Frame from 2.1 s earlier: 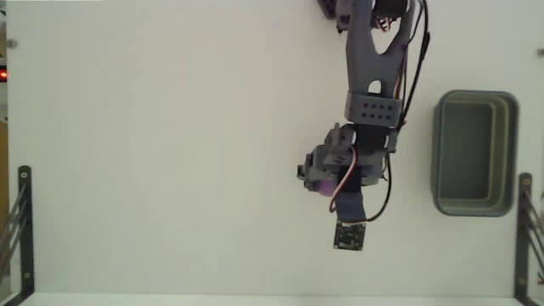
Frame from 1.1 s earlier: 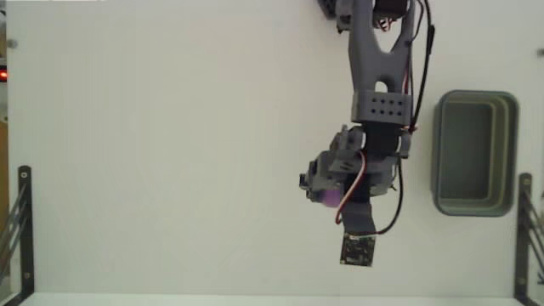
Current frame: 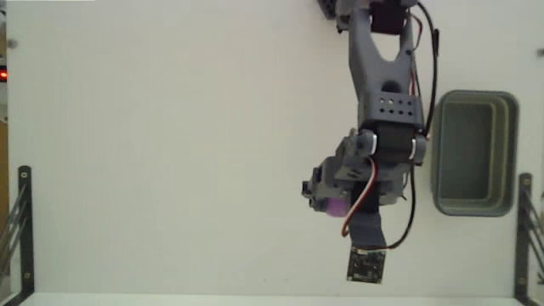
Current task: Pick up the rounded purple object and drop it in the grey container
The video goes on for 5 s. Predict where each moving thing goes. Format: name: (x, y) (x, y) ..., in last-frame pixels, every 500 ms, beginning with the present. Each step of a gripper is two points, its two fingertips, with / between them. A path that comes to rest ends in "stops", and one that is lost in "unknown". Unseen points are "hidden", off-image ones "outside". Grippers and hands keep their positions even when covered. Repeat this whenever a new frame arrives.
purple ball: (340, 195) (342, 197) (356, 196) (369, 195) (383, 194) (414, 182) (444, 171) (458, 165) (468, 161) stops
gripper: (351, 204)/(353, 174) (352, 206)/(355, 175) (352, 205)/(355, 175) (367, 206)/(367, 175) (396, 203)/(392, 173) (432, 193)/(423, 164) (464, 179)/(449, 152) (482, 168)/(465, 143) (492, 165)/(473, 140) stops

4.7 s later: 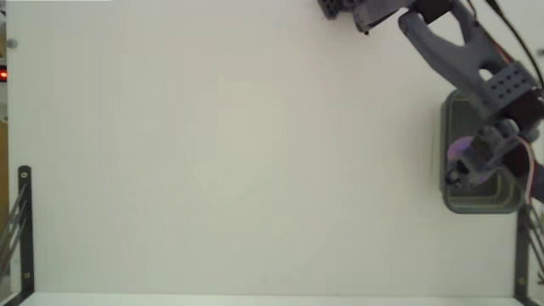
purple ball: (471, 160) (471, 160) (475, 149) (476, 143) stops
gripper: (493, 164)/(474, 140) (493, 164)/(474, 140) (499, 163)/(449, 99) stops

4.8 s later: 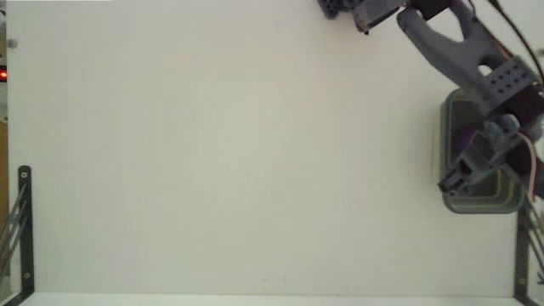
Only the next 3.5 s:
gripper: (499, 163)/(449, 99) (499, 163)/(449, 99) (491, 162)/(444, 97) (463, 162)/(425, 93) (429, 155)/(402, 83) (397, 142)/(383, 70) (374, 129)/(371, 59) (367, 123)/(367, 54)

